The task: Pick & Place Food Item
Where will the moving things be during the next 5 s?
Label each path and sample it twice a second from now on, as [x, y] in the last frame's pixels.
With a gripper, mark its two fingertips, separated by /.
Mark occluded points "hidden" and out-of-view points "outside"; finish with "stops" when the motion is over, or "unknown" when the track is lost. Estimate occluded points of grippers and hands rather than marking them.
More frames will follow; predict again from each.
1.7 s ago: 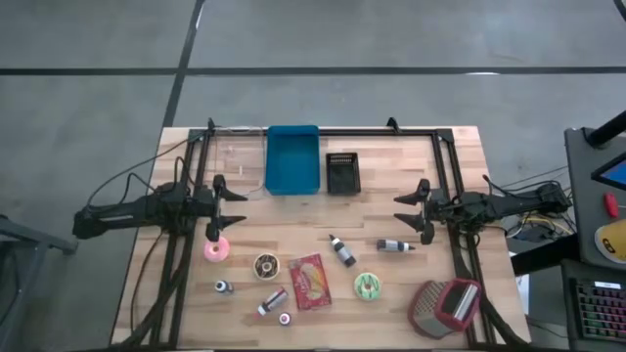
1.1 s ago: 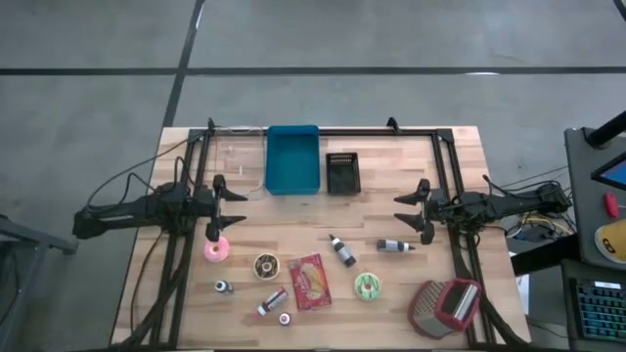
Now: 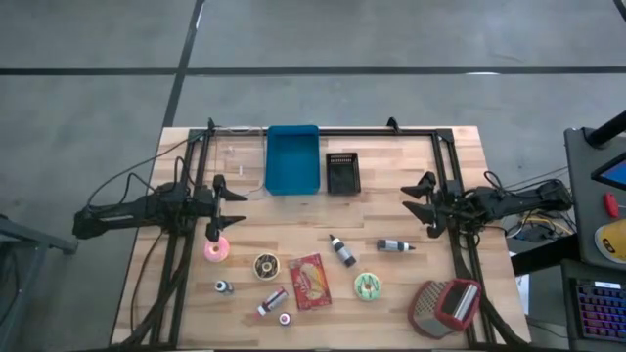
robot's right gripper: [402, 202]/[400, 190] [382, 201]/[382, 189] [344, 201]/[350, 190] [340, 210]/[351, 201] [338, 222]/[348, 212] [336, 222]/[345, 212] [332, 227]/[341, 217] [330, 235]/[339, 225] [326, 235]/[334, 225] [327, 233]/[336, 224] [323, 231]/[336, 220]

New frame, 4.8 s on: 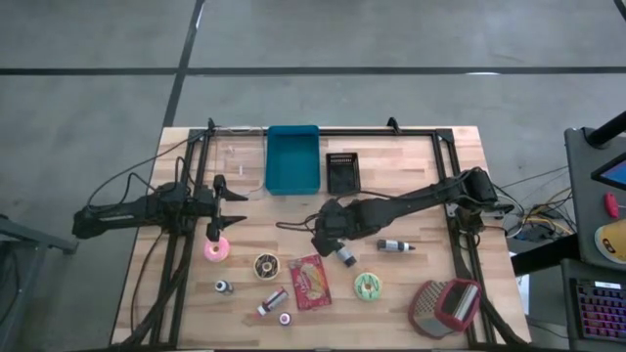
dark bottle with white label: [342, 251] [342, 251] [342, 251] [342, 251] [342, 251] [345, 252] [353, 253] [354, 254] [353, 250] [345, 235] [342, 230]
robot's right gripper: [325, 232]/[335, 223] [324, 235]/[338, 221] [324, 242]/[336, 230] [325, 244]/[335, 234] [327, 245]/[335, 235] [329, 242]/[335, 236] [332, 241]/[334, 240] [333, 241]/[333, 240] [331, 238]/[332, 237] [328, 211]/[328, 210] [328, 210]/[329, 210]

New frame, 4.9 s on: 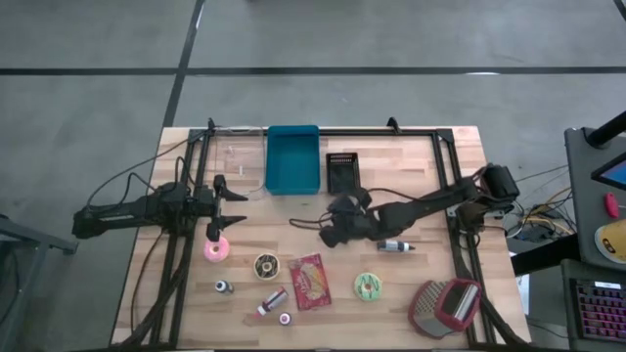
dark bottle with white label: [342, 231] [339, 227] [341, 218] [344, 205] [344, 191] [344, 176] [347, 176] stops
robot's right gripper: [328, 209]/[328, 208] [333, 214]/[333, 214] [335, 209]/[336, 209] [340, 190]/[340, 189] [337, 163]/[338, 163] [343, 165]/[343, 165] [347, 168]/[348, 168] [345, 151]/[345, 151] [345, 154]/[346, 154] stops

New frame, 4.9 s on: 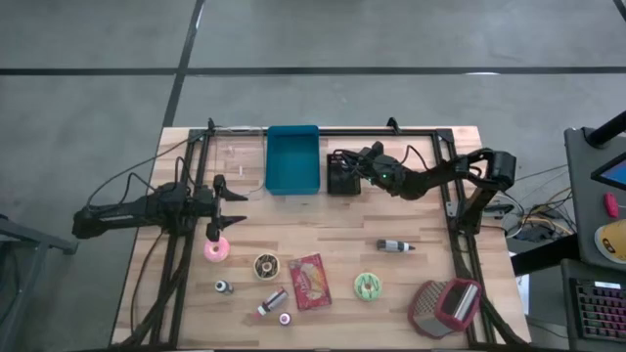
robot's right gripper: [341, 156]/[341, 156] [342, 156]/[343, 156] [341, 155]/[345, 152] [342, 160]/[345, 157] [343, 197]/[344, 192] [350, 209]/[352, 204] [376, 230]/[380, 225] [394, 248]/[400, 240] [402, 252]/[409, 243] [403, 255]/[408, 244] [399, 258]/[403, 247]

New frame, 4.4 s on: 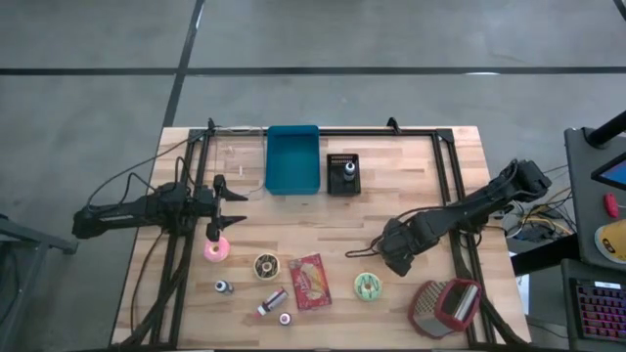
dark bottle with white label: hidden hidden hidden hidden [379, 242] [360, 232] [345, 224] hidden hidden hidden hidden
robot's right gripper: [403, 254]/[409, 244] [399, 258]/[403, 247] [395, 256]/[399, 245] [392, 256]/[396, 246] [383, 252]/[386, 245] [358, 235]/[362, 228] [340, 231]/[343, 223] [340, 231]/[344, 223] [336, 227]/[343, 214] [333, 218]/[341, 204] [339, 226]/[347, 210]

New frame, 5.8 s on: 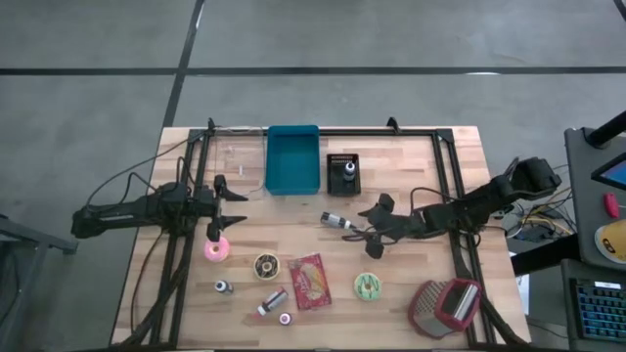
robot's right gripper: [353, 231]/[357, 216] [350, 233]/[356, 219] [350, 233]/[355, 218] [351, 234]/[355, 219] [347, 232]/[352, 218] [345, 230]/[350, 216] [344, 230]/[348, 218] [344, 229]/[347, 220] stops

